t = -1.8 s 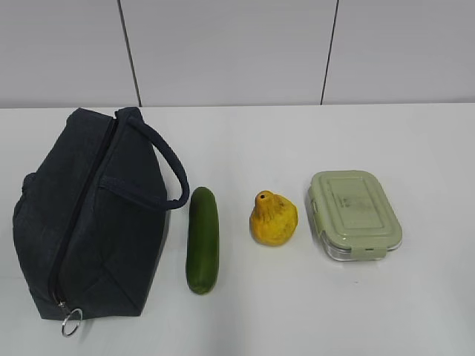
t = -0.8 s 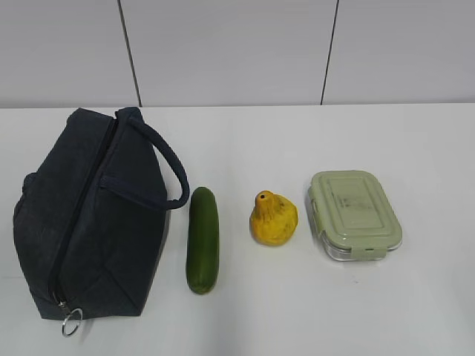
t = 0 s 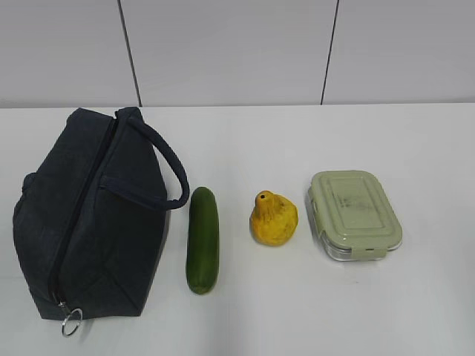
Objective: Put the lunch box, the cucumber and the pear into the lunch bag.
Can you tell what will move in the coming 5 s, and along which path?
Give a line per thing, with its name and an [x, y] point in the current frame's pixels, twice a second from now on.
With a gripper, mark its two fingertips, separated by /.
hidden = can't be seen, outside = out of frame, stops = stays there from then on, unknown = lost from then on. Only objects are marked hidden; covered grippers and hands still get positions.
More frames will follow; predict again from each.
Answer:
robot's right gripper: outside outside [432, 113]/outside [420, 133]/[458, 129] [421, 154]/[452, 154] [397, 180]/[421, 179] [401, 177]/[424, 182] [385, 197]/[404, 205] [387, 201]/[407, 208] [378, 203]/[399, 212] [364, 209]/[382, 220]

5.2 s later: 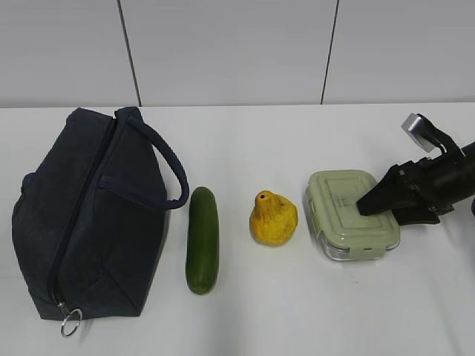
dark blue lunch bag: [92, 219] [92, 219] [92, 219] [92, 219] [92, 219] [92, 219] [92, 219] [94, 218] [99, 217] [104, 216] [104, 193]
robot's left gripper: outside outside outside outside outside outside outside [34, 142]/[49, 138] [60, 155]/[75, 151] [75, 172]/[76, 172] [78, 122]/[79, 121]

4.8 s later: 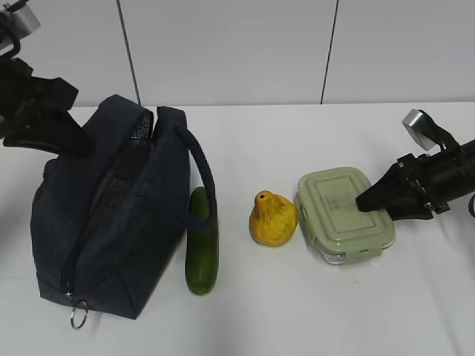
dark blue lunch bag: [111, 211] [93, 165] [128, 182] [124, 180] [121, 179] [130, 184] [137, 185] [140, 184] [140, 182] [139, 180] [132, 178]
lunch box with green lid: [346, 214] [346, 214] [344, 214] [346, 193] [348, 171] [338, 137] [308, 110] [260, 91] [214, 82] [194, 88] [181, 107]
robot's left gripper: [88, 149]/[88, 149] [67, 101]/[67, 101] [102, 121]/[102, 121] [99, 119]/[100, 119] [100, 117]/[101, 117] [107, 118]/[108, 118] [120, 122]/[120, 122] [120, 121]/[120, 121] [120, 119]/[120, 119] [123, 117]/[123, 117] [123, 115]/[123, 115]
robot's right gripper: [362, 207]/[374, 216] [362, 206]/[373, 215] [360, 204]/[371, 213] [359, 197]/[370, 206] [364, 162]/[375, 171] [352, 132]/[363, 143] [335, 96]/[345, 111] [283, 76]/[292, 95] [238, 73]/[249, 94] [222, 79]/[238, 97] [198, 100]/[218, 114]

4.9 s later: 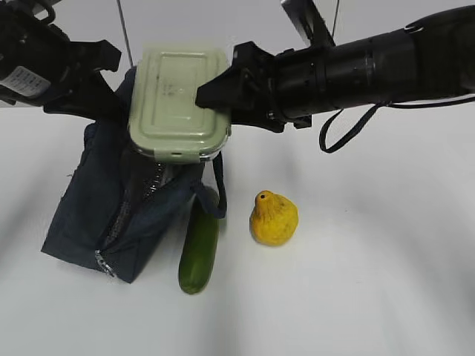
dark blue lunch bag: [132, 179] [131, 176] [130, 170] [130, 168] [133, 170] [136, 173] [149, 173] [157, 179] [153, 179] [148, 177] [144, 178]
green cucumber: [200, 240] [200, 240] [200, 240] [199, 240] [198, 239] [197, 239] [207, 241] [222, 248] [230, 254] stops
lunch box with green lid: [180, 103] [187, 128] [195, 148] [193, 159] [176, 167] [158, 175] [151, 174] [155, 182] [160, 191] [156, 194] [152, 194]
robot's left gripper: [123, 116]/[123, 116] [124, 108]/[124, 108] [128, 101]/[128, 101] [137, 108]/[137, 108] [155, 101]/[155, 101] [156, 100]/[156, 100] [163, 97]/[163, 97] [163, 105]/[163, 105] [140, 105]/[140, 105] [137, 109]/[137, 109] [134, 112]/[134, 112]
robot's right gripper: [200, 96]/[220, 111] [203, 122]/[224, 131] [211, 134]/[232, 143] [210, 142]/[231, 151] [196, 130]/[217, 140] [164, 158]/[187, 165] [158, 153]/[182, 161] [161, 159]/[187, 165] [192, 147]/[220, 145] [255, 171]/[279, 158] [266, 200]/[289, 186]

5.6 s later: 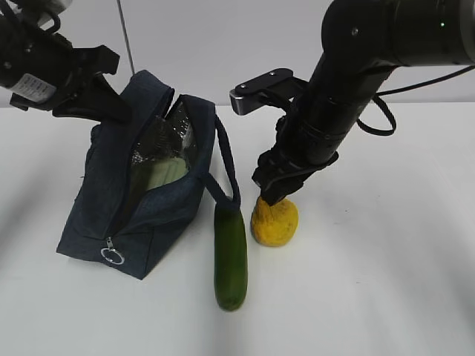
yellow pear: [275, 220] [275, 220] [275, 220] [278, 218] [276, 206] [260, 161] [235, 114] [177, 103] [171, 114] [173, 134] [174, 154]
robot's right gripper: [268, 198]/[289, 181] [258, 204]/[279, 187] [256, 216]/[275, 199] [258, 206]/[270, 196] [272, 195]/[283, 185] [279, 146]/[293, 136] [236, 85]/[252, 78] [176, 58]/[194, 57] [178, 90]/[194, 88] [173, 106]/[200, 101] [195, 65]/[225, 57]

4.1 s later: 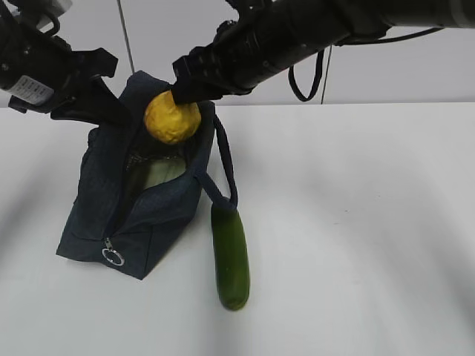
green cucumber: [230, 254] [230, 254] [230, 254] [230, 254] [230, 254] [230, 254] [232, 252] [234, 251] [246, 246] [260, 242] [279, 211]
yellow pear: [172, 116] [173, 137] [175, 158] [175, 169] [175, 169] [174, 168] stops
robot's right gripper: [179, 97]/[195, 94] [173, 103]/[201, 99] [206, 75]/[237, 66] [238, 159]/[270, 152] [212, 207]/[244, 198] [212, 243]/[244, 232] [224, 255]/[255, 242] [218, 253]/[249, 240] [243, 254]/[272, 237] [256, 254]/[278, 240] [270, 220]/[292, 204]

